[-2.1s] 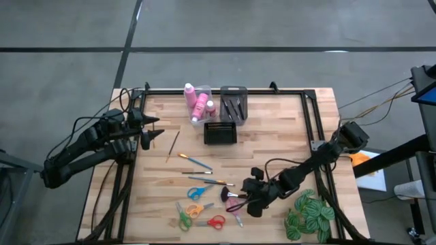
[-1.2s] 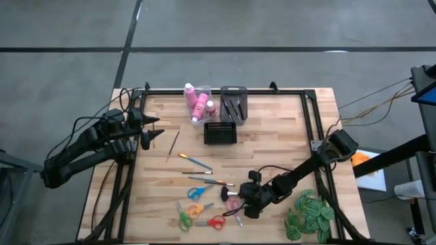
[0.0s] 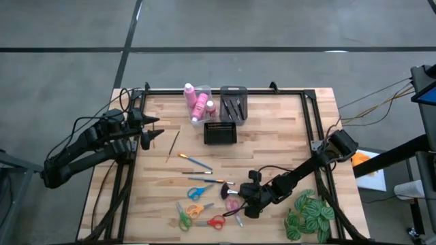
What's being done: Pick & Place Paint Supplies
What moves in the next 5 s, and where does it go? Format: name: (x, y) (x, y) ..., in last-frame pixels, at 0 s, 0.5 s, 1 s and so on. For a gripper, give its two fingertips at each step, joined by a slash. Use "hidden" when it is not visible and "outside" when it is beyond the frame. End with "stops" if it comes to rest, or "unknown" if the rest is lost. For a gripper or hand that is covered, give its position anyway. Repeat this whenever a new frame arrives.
black fan brush: (233, 192) (234, 191) (235, 176) (237, 131) (237, 103) (234, 103) (234, 109) stops
robot's right gripper: (240, 195)/(241, 193) (241, 194)/(241, 192) (242, 180)/(243, 177) (241, 136)/(242, 135) (241, 103)/(242, 103) (235, 107)/(237, 107) (236, 110)/(237, 110) (235, 110)/(237, 109) (234, 110)/(238, 109) (230, 103)/(234, 100) (226, 130)/(228, 125)

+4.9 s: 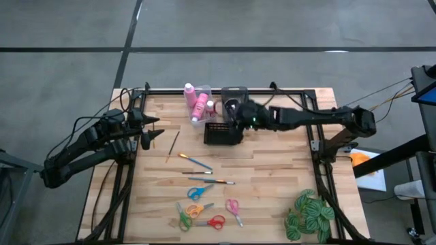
thin black paintbrush: (219, 182) (219, 182) (219, 182) (219, 182) (219, 182) (219, 182) (219, 180) (220, 180) (220, 179) (224, 163) (235, 132)
robot's right gripper: (226, 122)/(229, 117) (229, 163)/(229, 157) (228, 184)/(229, 178) (227, 185)/(228, 179) (228, 185)/(228, 179) (229, 183)/(229, 181) (229, 182)/(229, 182) (229, 182)/(229, 182) (229, 180)/(229, 180) (229, 168)/(229, 168) (235, 130)/(235, 130)

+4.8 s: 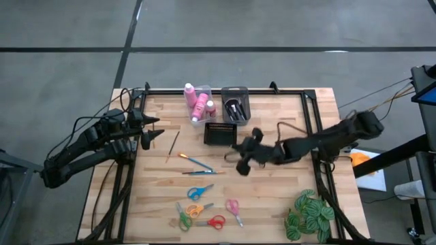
thin black paintbrush: (230, 145) (242, 113) (243, 111) (245, 110) stops
robot's right gripper: (232, 146)/(232, 146) (240, 113)/(240, 113) (241, 110)/(241, 110) (240, 115)/(240, 115) (239, 115)/(242, 114) (238, 110)/(241, 110) (233, 107)/(234, 106) (225, 147)/(226, 144) (218, 170)/(219, 167) (213, 177)/(214, 174) (214, 174)/(215, 171)

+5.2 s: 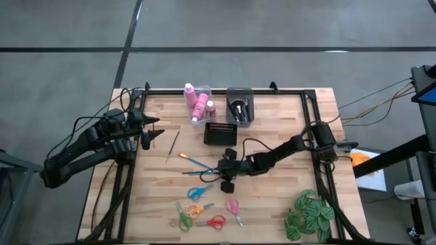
slim blue paintbrush: (207, 174) (207, 173) (208, 172) (208, 171) (208, 171) (208, 170) (218, 151) (230, 123) (243, 101) (243, 103) (241, 106)
thin dark brown paintbrush: (197, 172) (197, 169) (198, 166) stops
robot's right gripper: (214, 173)/(215, 170) (217, 173)/(217, 171) (217, 173)/(218, 170) (218, 172)/(218, 172) (218, 172)/(218, 172) (217, 172)/(217, 171) (219, 158)/(219, 158) (238, 125)/(239, 124) (249, 107)/(250, 107) (246, 112)/(247, 112) (242, 112)/(243, 112)

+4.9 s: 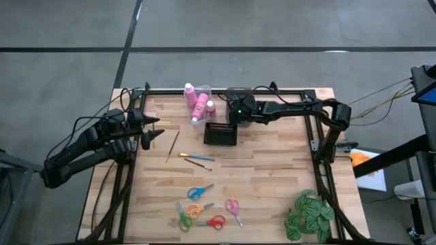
robot's right gripper: (242, 112)/(243, 112) (241, 113)/(244, 113) (237, 111)/(240, 109) (225, 122)/(227, 119) (216, 145)/(217, 142) (214, 145)/(214, 142) (202, 152)/(202, 149) (198, 157)/(199, 154) (202, 158)/(203, 154) stops

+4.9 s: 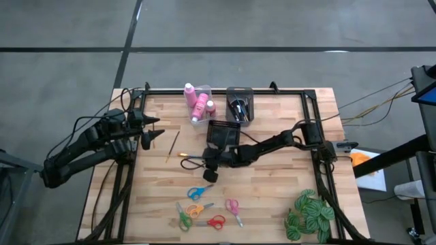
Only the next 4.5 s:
blue paintbrush with wide orange bristles: (196, 157) (196, 157) (197, 157) (197, 157) (198, 157) (196, 159) (200, 162) (207, 159) (219, 140) (231, 120)
robot's right gripper: (202, 161)/(203, 157) (203, 159)/(205, 156) (206, 160)/(207, 157) (206, 162)/(207, 159) (207, 161)/(207, 161) (206, 162)/(206, 162) (210, 166)/(210, 165) (216, 162)/(217, 162) (221, 146)/(221, 145) (238, 129)/(239, 128)

